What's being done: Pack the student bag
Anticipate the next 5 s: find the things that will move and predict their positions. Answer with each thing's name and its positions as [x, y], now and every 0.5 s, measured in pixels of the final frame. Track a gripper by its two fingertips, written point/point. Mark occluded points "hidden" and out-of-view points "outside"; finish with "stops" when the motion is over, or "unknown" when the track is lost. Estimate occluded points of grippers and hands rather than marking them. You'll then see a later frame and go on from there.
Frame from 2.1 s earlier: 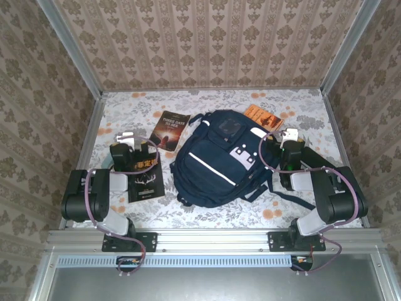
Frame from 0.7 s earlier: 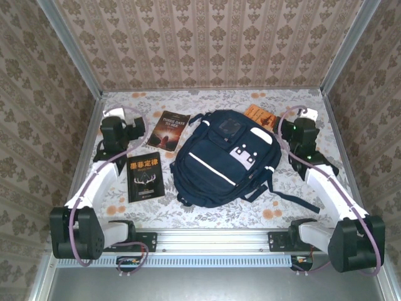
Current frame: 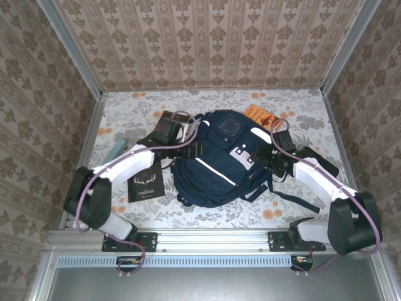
navy blue backpack: [223, 159] [216, 158] [210, 156] [206, 154] [206, 154] [206, 153] [206, 152] [208, 151] [212, 148] stops
Three Days to See book: [169, 130] [164, 131] [158, 132] [150, 134] stops
robot's left gripper: [185, 149]/[198, 150] [195, 158]/[204, 159] [189, 163]/[199, 163] [205, 147]/[213, 146] [213, 151]/[218, 150] [213, 151]/[218, 150] [215, 150]/[218, 150] [215, 150]/[219, 149] [217, 149]/[223, 148] [215, 150]/[225, 156] [218, 165]/[226, 175]
robot's right gripper: [255, 158]/[271, 168] [247, 160]/[260, 168] [232, 137]/[244, 142] [241, 138]/[248, 140] [237, 142]/[243, 143] [240, 144]/[241, 144] [240, 145]/[241, 145] [241, 154]/[242, 154] [239, 165]/[247, 166] [253, 159]/[267, 167] [258, 160]/[271, 171]

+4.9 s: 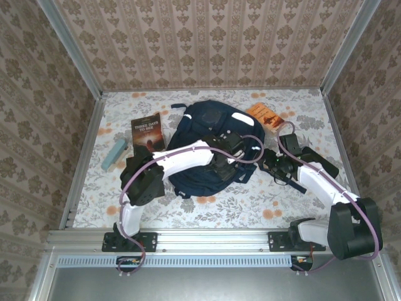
navy blue backpack: [214, 147] [214, 147] [214, 147] [214, 144] [211, 136] [209, 131] [209, 129] [208, 129] [210, 130] [214, 131] [218, 132]
robot's left gripper: [218, 166]/[226, 174] [219, 166]/[229, 178] [218, 166]/[226, 177] [221, 165]/[222, 167] [217, 140]/[217, 141] [210, 124]/[210, 124] [207, 121]/[208, 121] [206, 120]/[207, 121] [207, 121]/[207, 121] [209, 121]/[218, 126] [198, 127]/[211, 137]
robot's right gripper: [257, 159]/[271, 169] [257, 159]/[271, 170] [257, 160]/[270, 170] [257, 161]/[270, 169] [251, 154]/[260, 156] [242, 148]/[251, 147] [239, 142]/[244, 141] [239, 140]/[240, 140] [233, 151]/[234, 151] [230, 153]/[230, 153] [251, 149]/[251, 149]

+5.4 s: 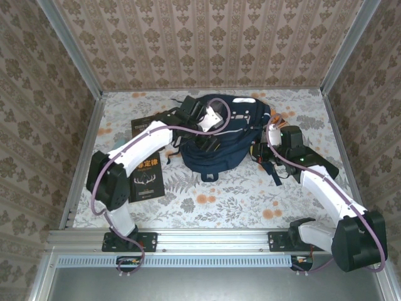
navy blue backpack: [222, 133] [221, 133] [223, 133] [223, 133] [217, 134] [211, 135] [208, 135] [207, 136] stops
robot's left gripper: [208, 136]/[216, 145] [218, 138]/[224, 148] [224, 144]/[224, 144] [222, 135]/[222, 135] [219, 133]/[219, 133] [215, 134]/[215, 134] [216, 135]/[216, 135] [208, 131]/[217, 135] [198, 159]/[210, 160] [210, 168]/[217, 169] [213, 169]/[216, 169]
robot's right gripper: [252, 148]/[252, 148] [251, 149]/[251, 149] [251, 152]/[252, 152] [235, 162]/[235, 162] [220, 166]/[226, 164] [240, 147]/[251, 156] [235, 140]/[241, 146] [232, 142]/[232, 142] [224, 143]/[224, 143] stops

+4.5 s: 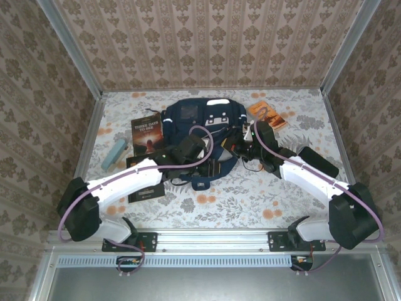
navy blue backpack: [204, 137] [204, 137] [204, 137] [204, 138] [207, 139] [213, 139] [212, 141] [212, 141] [212, 141] [216, 140] [219, 141]
robot's left gripper: [210, 168]/[217, 169] [213, 169]/[216, 169] [211, 169]/[215, 169] [213, 167]/[213, 167] [201, 167]/[201, 167] [194, 168]/[194, 168] [199, 170]/[199, 170] [199, 171]/[199, 171] [200, 171]/[200, 171] [188, 167]/[188, 167] [181, 159]/[181, 159]
robot's right gripper: [222, 145]/[222, 145] [222, 145]/[222, 145] [219, 144]/[219, 145] [219, 144]/[219, 144] [234, 147]/[234, 147] [243, 151]/[243, 151] [233, 155]/[238, 160] [235, 158]/[243, 168] [232, 165]/[234, 167] [245, 161]/[245, 162] [254, 160]/[255, 160]

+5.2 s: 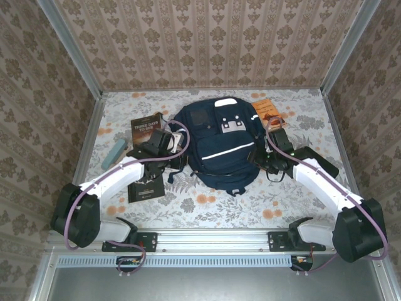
robot's left gripper: [181, 159]/[185, 159] [171, 168]/[183, 167] [155, 170]/[170, 165] [154, 173]/[170, 168] [167, 171]/[179, 168] [189, 173]/[197, 174] [193, 176]/[199, 179] [197, 175]/[201, 179] [195, 172]/[195, 173] [180, 163]/[186, 165] [148, 162]/[166, 158]
robot's right gripper: [251, 159]/[260, 164] [224, 158]/[237, 160] [197, 163]/[207, 156] [202, 161]/[209, 156] [205, 154]/[207, 153] [205, 153]/[207, 152] [205, 151]/[206, 150] [205, 150]/[207, 149] [206, 149]/[207, 148] [207, 150]/[208, 150] [204, 143]/[216, 141]

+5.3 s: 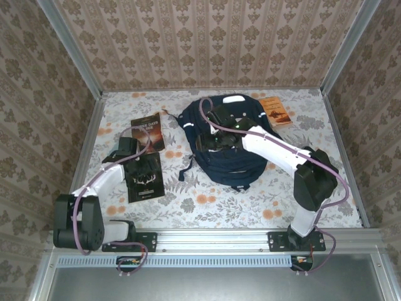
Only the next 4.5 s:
black book with antlers: [145, 177] [151, 178] [157, 180] [162, 181] [162, 180] [164, 176] [165, 172] [166, 170] [167, 152] [186, 120]
robot's left gripper: [137, 173]/[153, 166] [152, 176]/[164, 170] [144, 180]/[155, 171] [143, 190]/[155, 181] [146, 191]/[157, 182] [153, 184]/[161, 175] [163, 178]/[167, 168] [162, 178]/[163, 176] [163, 160]/[165, 158] [186, 129]/[187, 127]
robot's right gripper: [200, 145]/[215, 144] [199, 154]/[212, 154] [183, 167]/[193, 167] [179, 183]/[186, 183] [178, 184]/[182, 184] [183, 179]/[186, 179] [180, 178]/[184, 179] [182, 177]/[190, 178] [194, 157]/[209, 163] [202, 137]/[209, 151]

